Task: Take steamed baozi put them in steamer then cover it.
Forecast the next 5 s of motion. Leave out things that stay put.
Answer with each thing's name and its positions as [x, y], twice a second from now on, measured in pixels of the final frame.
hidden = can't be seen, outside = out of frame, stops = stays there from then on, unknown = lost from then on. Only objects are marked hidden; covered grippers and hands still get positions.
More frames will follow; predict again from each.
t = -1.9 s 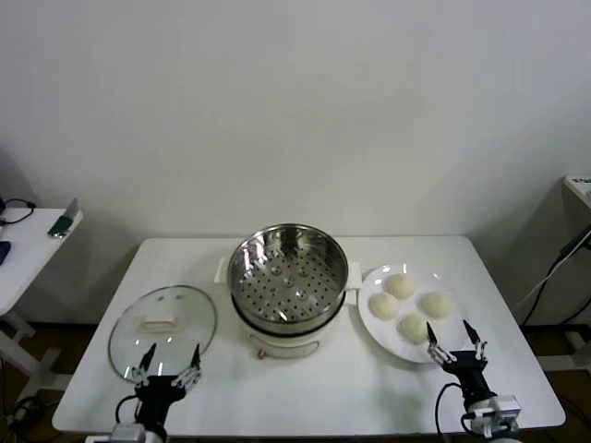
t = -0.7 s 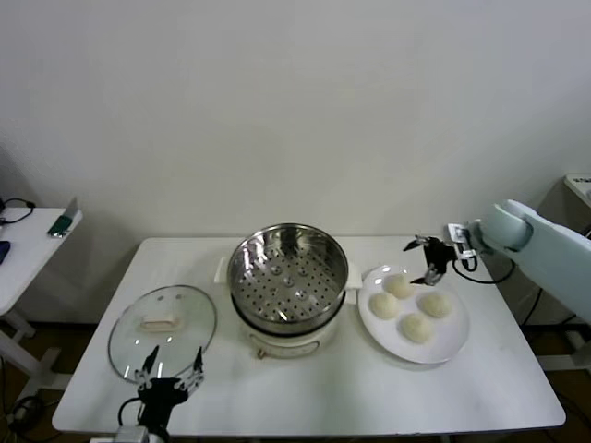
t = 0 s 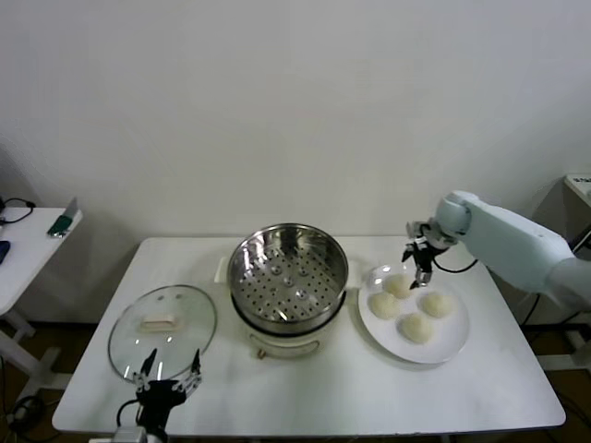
white baozi: [400, 286] [399, 285] [398, 277] [346, 245] [311, 231] [300, 243] [289, 255] stops
robot's right gripper: [411, 277] [407, 284] [402, 258] [341, 208] [305, 242] [294, 249] [300, 243] [376, 228] [404, 281] [393, 301] [390, 302]

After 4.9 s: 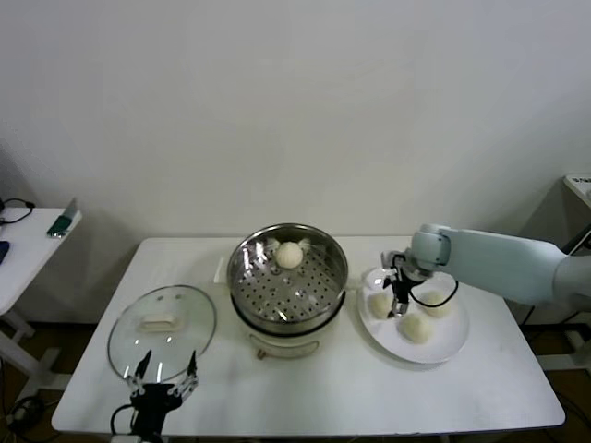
white baozi: [381, 305] [356, 280] [331, 256] [295, 244] [265, 271] [261, 280] stops
robot's right gripper: [391, 302] [393, 295] [374, 233] [296, 247] [271, 270] [269, 269] [357, 243] [423, 287] [425, 315] [422, 324] [421, 325]

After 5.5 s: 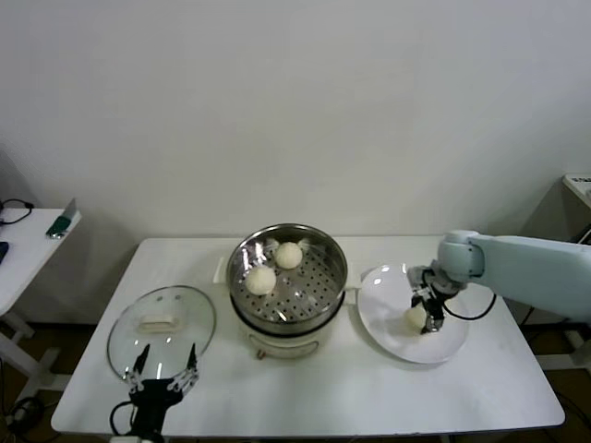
white baozi: [419, 318] [377, 265] [336, 249] [297, 288] [284, 306] stops
white baozi: [436, 305] [436, 305] [436, 305] [436, 305] [436, 305] [436, 305] [436, 305] [436, 305] [436, 304] [434, 289] [392, 254]
robot's left gripper: [167, 350] [167, 346] [162, 345] [156, 347] [159, 348] [161, 347] [165, 347] [165, 354] [164, 359] [166, 358] [168, 352]
robot's right gripper: [423, 316] [397, 250] [312, 246] [287, 294] [288, 304] [319, 264] [421, 256] [449, 287] [444, 301] [443, 297] [402, 231]

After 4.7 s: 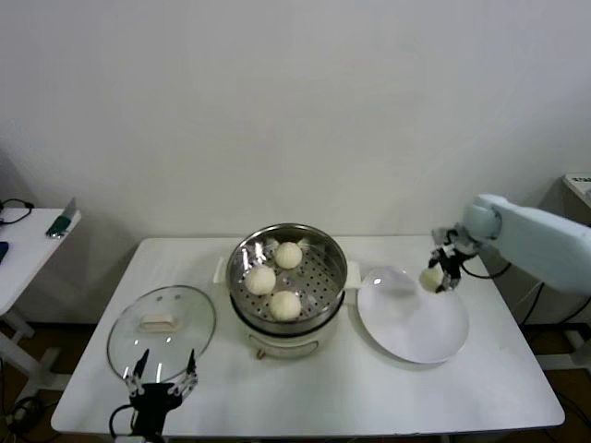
white baozi: [433, 280] [364, 237] [317, 258] [314, 272] stops
robot's left gripper: [167, 356] [166, 349] [161, 348] [161, 349] [159, 348] [151, 343] [140, 334] [126, 334] [128, 335] [145, 334] [148, 316]
robot's right gripper: [436, 274] [368, 225] [324, 258] [321, 272] [312, 259] [318, 192] [397, 194] [447, 263] [462, 309] [475, 325] [485, 336]

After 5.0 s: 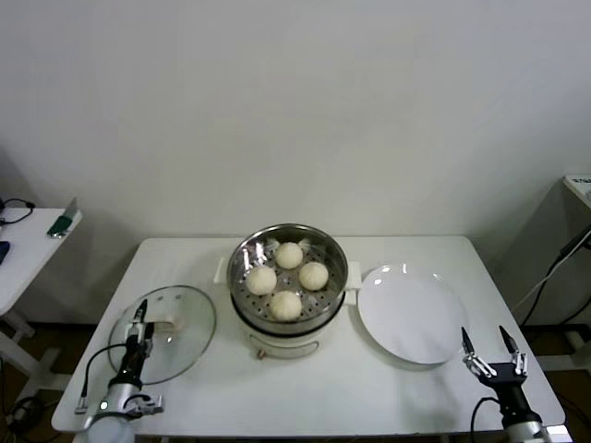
glass lid with white handle: [162, 333] [161, 331] [150, 324] [159, 286] [180, 256] [248, 257] [291, 262] [289, 268] [287, 270] stops
robot's left gripper: [148, 316] [148, 314] [140, 307] [113, 267] [155, 233] [228, 234] [276, 238] [276, 243] [275, 247] [275, 251] [269, 258]
robot's right gripper: [485, 336] [486, 338] [489, 340] [490, 343] [483, 343] [480, 343] [487, 343] [492, 343] [493, 343] [492, 344] [488, 347]

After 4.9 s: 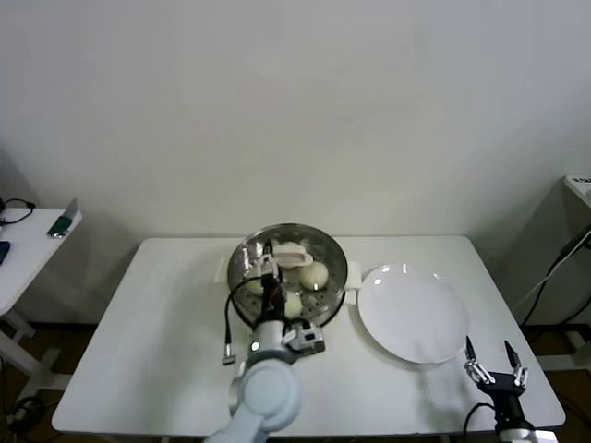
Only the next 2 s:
robot's left gripper: [272, 257] [241, 254] [154, 284] [135, 332] unknown
robot's right gripper: [490, 347] [482, 345] [474, 345] [469, 347] unknown

